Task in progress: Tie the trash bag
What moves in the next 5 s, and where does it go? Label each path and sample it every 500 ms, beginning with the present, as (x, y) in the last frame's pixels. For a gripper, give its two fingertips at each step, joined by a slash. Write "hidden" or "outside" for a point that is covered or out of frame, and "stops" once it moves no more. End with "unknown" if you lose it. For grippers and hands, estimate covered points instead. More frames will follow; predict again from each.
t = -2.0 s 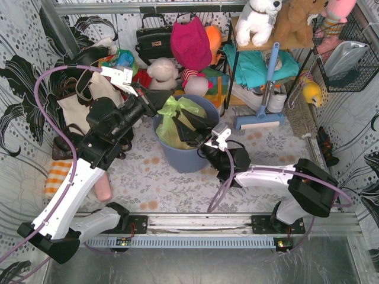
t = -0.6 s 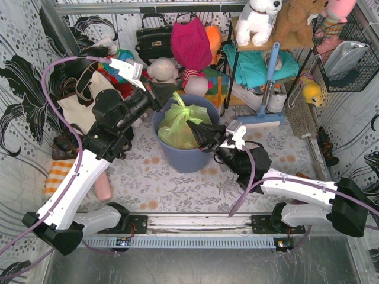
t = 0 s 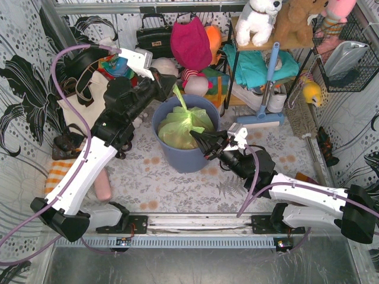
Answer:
robot's left gripper: (174, 76)/(175, 76) (163, 86)/(179, 87) (178, 92)/(187, 92) (185, 90)/(186, 90) (186, 90)/(186, 90) (192, 85)/(192, 85) (189, 85)/(189, 85) (190, 76)/(190, 76) (189, 82)/(189, 82) (186, 71)/(186, 71) (187, 70)/(187, 70)
robot's right gripper: (191, 131)/(191, 131) (189, 132)/(189, 132) (190, 132)/(190, 131) (190, 128)/(191, 126) (185, 128)/(185, 128) (184, 145)/(184, 145) (183, 156)/(183, 156) (181, 154)/(181, 154) (180, 158)/(180, 158) (181, 156)/(181, 156) (181, 164)/(181, 164)

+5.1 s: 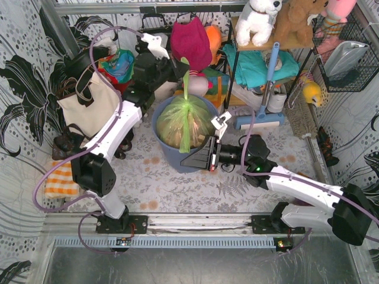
robot's left gripper: (187, 64)/(187, 64) (187, 72)/(187, 72) (189, 75)/(189, 75) (189, 77)/(189, 77) (188, 74)/(188, 74) (188, 76)/(188, 76) (188, 71)/(188, 71) (188, 72)/(188, 72) stops
robot's right gripper: (181, 163)/(181, 163) (187, 138)/(193, 135) (181, 143)/(188, 142) (182, 139)/(184, 139) (181, 133)/(181, 133) (186, 145)/(186, 145) (182, 137)/(189, 136) (181, 135)/(191, 137) (182, 140)/(182, 140) (184, 130)/(184, 130) (182, 134)/(182, 134)

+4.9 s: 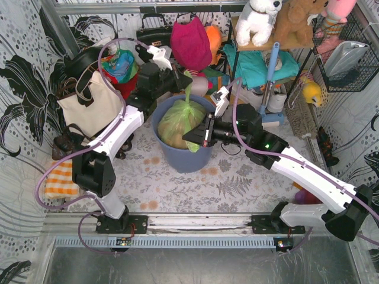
green trash bag: (183, 122) (183, 121) (183, 122) (183, 122) (185, 120) (187, 120) (190, 118) stops
robot's left gripper: (189, 77)/(189, 77) (188, 73)/(188, 73) (187, 72)/(187, 72) (184, 84)/(184, 84) (189, 61)/(189, 61) (192, 63)/(192, 63) (191, 67)/(192, 67) (183, 53)/(189, 59) (138, 68)/(154, 69) (118, 124)/(138, 116) (113, 148)/(132, 140)
robot's right gripper: (183, 137)/(183, 137) (181, 140)/(181, 140) (182, 135)/(182, 135) (183, 146)/(183, 146) (176, 107)/(176, 107) (173, 99)/(173, 99) (176, 101)/(177, 101) (177, 86)/(186, 84) (219, 75)/(241, 73) (263, 108)/(287, 113) (275, 144)/(296, 151)

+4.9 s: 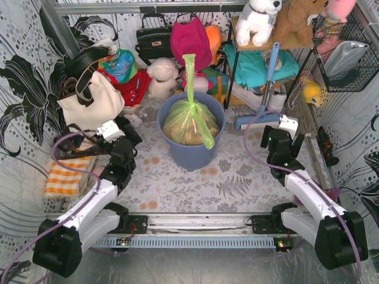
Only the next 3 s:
robot's left gripper: (112, 138)/(131, 129) (112, 148)/(132, 140) (120, 140)/(139, 137) (122, 135)/(141, 133) stops
robot's right gripper: (271, 136)/(292, 142) (275, 143)/(295, 149) (268, 137)/(288, 140) (264, 137)/(283, 138) stops

